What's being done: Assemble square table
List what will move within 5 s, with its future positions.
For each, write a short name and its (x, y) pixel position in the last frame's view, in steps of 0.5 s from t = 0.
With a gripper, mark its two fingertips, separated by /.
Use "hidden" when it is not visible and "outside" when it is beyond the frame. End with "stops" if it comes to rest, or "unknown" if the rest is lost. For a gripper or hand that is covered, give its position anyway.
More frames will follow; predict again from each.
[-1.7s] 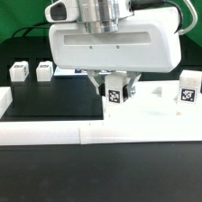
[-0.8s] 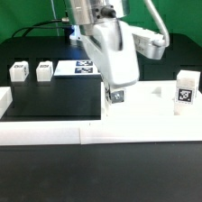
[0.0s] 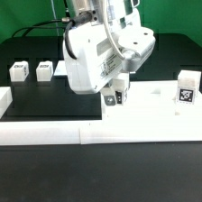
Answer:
gripper: (122, 92)/(115, 101) (130, 75)/(118, 90) (131, 64)/(121, 77) (129, 65)/(122, 77) (127, 55)/(144, 59) (117, 60)/(148, 60) (99, 68)/(138, 61) (95, 83)/(132, 79) (92, 108)/(127, 106) (98, 108)/(121, 107) (103, 108)/(106, 108)

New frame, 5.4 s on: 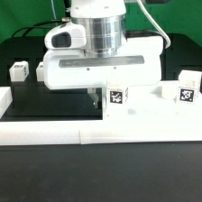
white square tabletop: (150, 104) (133, 96) (127, 93) (126, 91) (124, 89) (119, 87) (121, 86) (127, 86) (127, 89) (120, 90) (115, 91)
white tagged table leg: (117, 94) (103, 87) (108, 85) (122, 83) (133, 81) (139, 78) (148, 76) (159, 73) (163, 69) (157, 66) (152, 65)
white tagged table leg: (188, 92) (168, 83) (165, 78) (166, 71) (161, 65) (153, 62) (149, 60) (145, 58) (134, 56) (119, 56) (108, 56)
gripper: (103, 108)/(106, 108) (90, 101)/(93, 101) (83, 101)/(86, 100) (86, 102)/(88, 101) (105, 103)/(106, 102) (100, 103)/(101, 102) (124, 105)/(124, 103) (119, 105)/(119, 104) (147, 105)/(146, 104) (142, 105)/(140, 104) (158, 103)/(156, 102)

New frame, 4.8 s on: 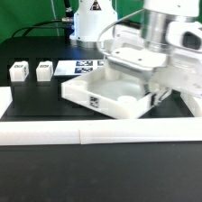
white square tabletop: (117, 91) (113, 92) (111, 95) (129, 99) (136, 99) (137, 97) (137, 96) (133, 100) (130, 103) stops
white tagged table leg: (154, 64) (148, 65) (141, 67) (150, 68) (156, 68) (160, 68) (164, 69) (159, 70) (155, 71) stops
white tagged table leg: (113, 55) (100, 58) (89, 61) (96, 65) (102, 65) (107, 61) (109, 58) (103, 66) (98, 72) stops
gripper: (149, 104)/(147, 103) (155, 104)/(152, 103) (153, 104)/(150, 104) (172, 104)/(170, 104) (173, 104)/(171, 104) (178, 106)/(175, 105) (175, 107)/(172, 106) (176, 110)/(143, 99) (175, 111)/(142, 99) (171, 73)/(136, 57) (98, 39)/(67, 20)

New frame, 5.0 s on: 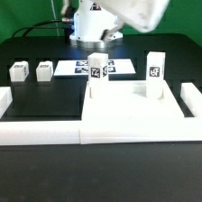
white tagged table leg: (45, 71) (45, 71) (45, 71) (45, 71) (45, 71) (45, 71) (45, 71) (45, 71) (45, 71) (46, 71) (49, 71)
gripper: (98, 39)/(67, 20) (64, 49)/(41, 31) (57, 55)/(45, 38) (31, 60)/(42, 46) (25, 61)/(46, 52) (22, 61)/(51, 57) (24, 65)/(54, 64) (32, 65)/(60, 62) (31, 67)/(59, 64) (34, 71)/(62, 68) (40, 70)/(57, 68)

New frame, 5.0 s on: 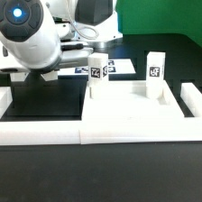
white tagged table leg: (49, 71) (50, 70) (50, 70) (51, 70) (51, 70) (53, 70) (53, 66) (51, 58) (43, 37) (50, 23) (69, 21)
gripper: (40, 70)/(57, 68) (48, 69)/(49, 69) (47, 70)/(51, 69) (40, 73)/(64, 69) (40, 73)/(66, 68) (45, 72)/(62, 69) (48, 71)/(59, 70) (45, 65)/(57, 62) (36, 40)/(49, 37) (43, 24)/(58, 20) (66, 18)/(84, 17)

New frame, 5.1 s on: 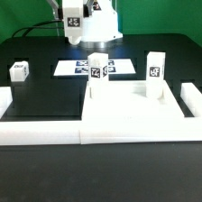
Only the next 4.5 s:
white square tabletop: (130, 103) (130, 103) (130, 103) (130, 103) (130, 103) (131, 103) (139, 104) stops
white tagged table leg: (155, 71) (155, 71) (155, 71) (155, 71) (155, 71) (154, 71) (162, 71) stops
white tagged table leg: (98, 72) (98, 72) (98, 72) (98, 72) (98, 72) (97, 73) (104, 74) stops
white tagged table leg: (73, 20) (103, 31) (157, 44) (162, 55) (169, 76) (171, 87) (178, 87) (174, 87) stops
gripper: (65, 19)/(83, 17) (98, 26)/(117, 25) (148, 44)/(168, 42) (162, 62)/(181, 60) (162, 77)/(181, 76) (163, 85)/(181, 84) (169, 86)/(191, 84) (159, 86)/(200, 83) (157, 80)/(199, 77) (156, 73)/(199, 70)

